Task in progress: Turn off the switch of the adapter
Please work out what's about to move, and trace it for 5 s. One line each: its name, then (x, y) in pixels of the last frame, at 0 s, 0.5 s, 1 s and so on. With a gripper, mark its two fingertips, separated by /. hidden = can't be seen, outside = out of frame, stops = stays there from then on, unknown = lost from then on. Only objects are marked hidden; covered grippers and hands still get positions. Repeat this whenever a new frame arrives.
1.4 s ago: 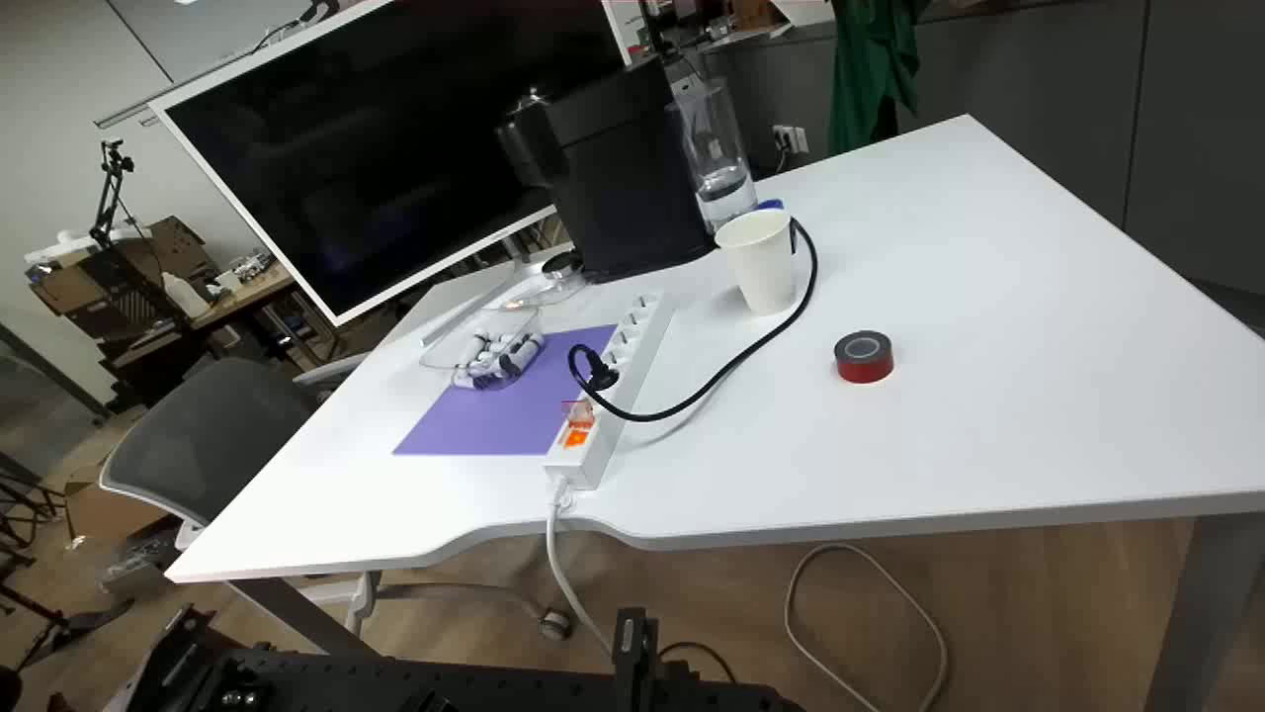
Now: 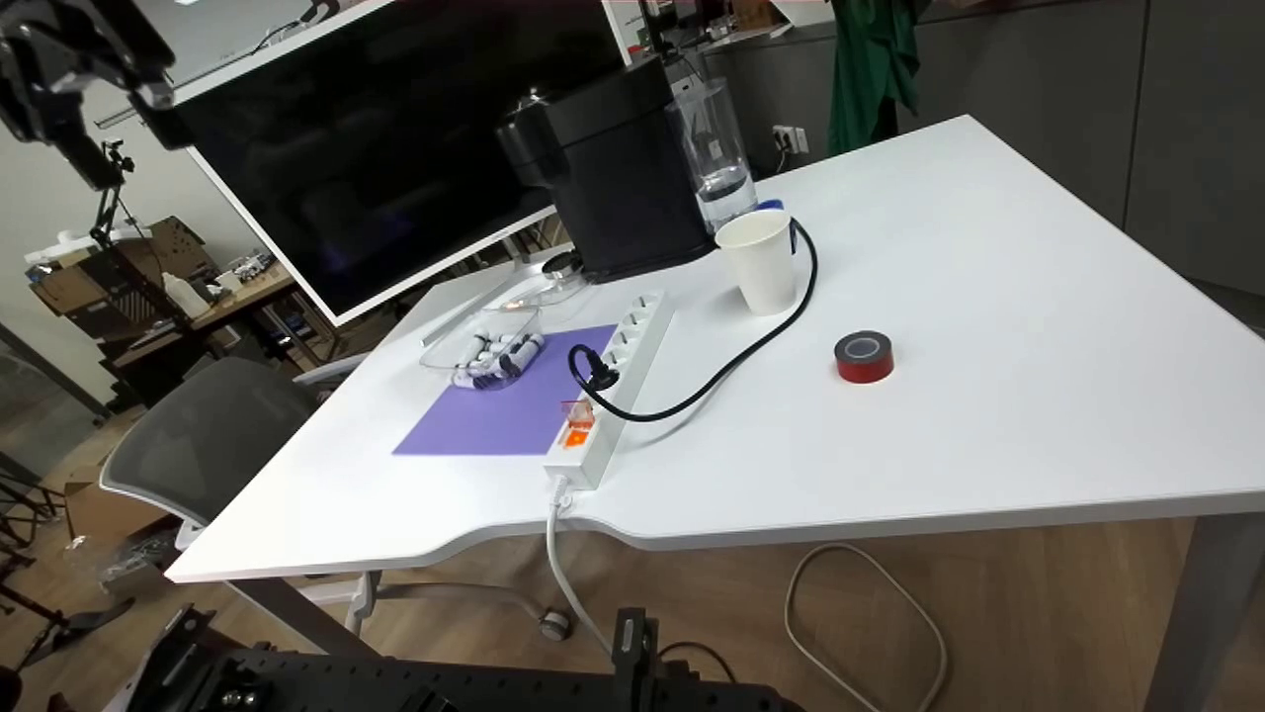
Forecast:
gripper: (183, 145)/(115, 183) (356, 245)/(291, 276) (446, 350)/(394, 361) (488, 376)/(469, 377) (482, 379)/(480, 379) (508, 399)/(507, 399) (546, 416)/(546, 416) (569, 428)/(568, 428) stops

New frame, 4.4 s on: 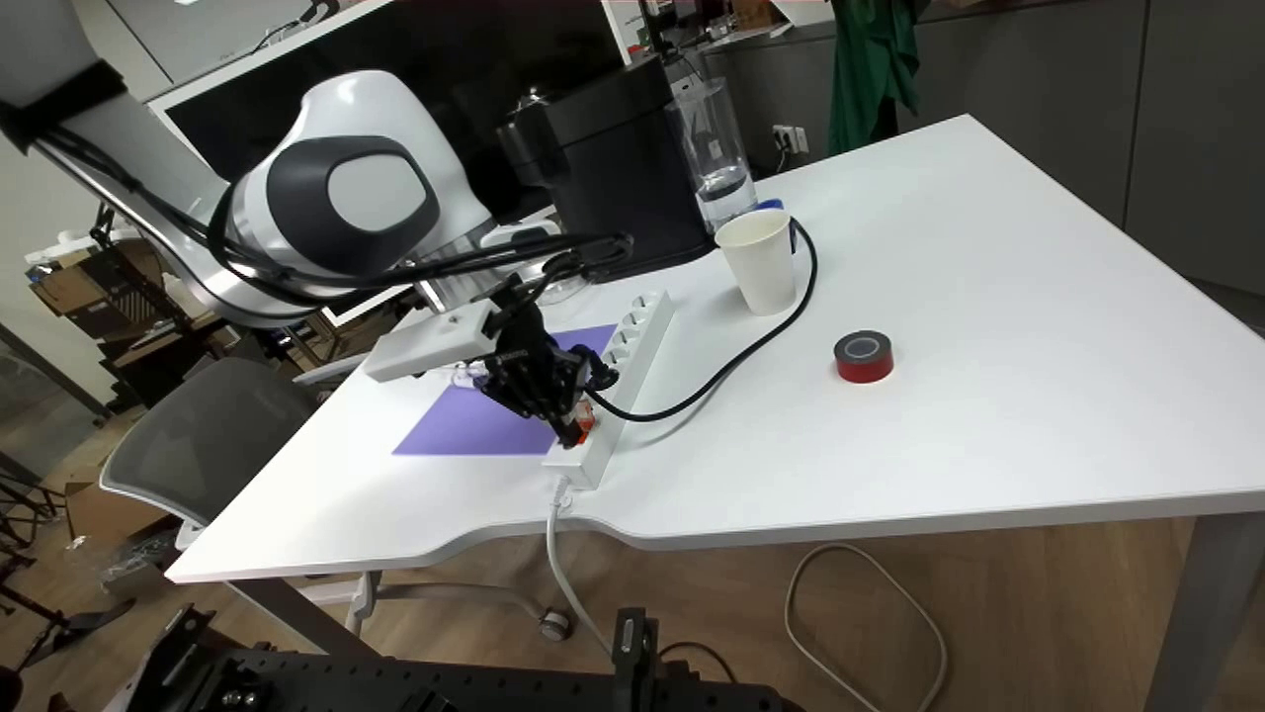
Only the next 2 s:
gripper: (577, 438)/(576, 438) (574, 434)/(574, 434) (571, 432)/(570, 432) (541, 376)/(531, 378) (493, 324)/(454, 331)

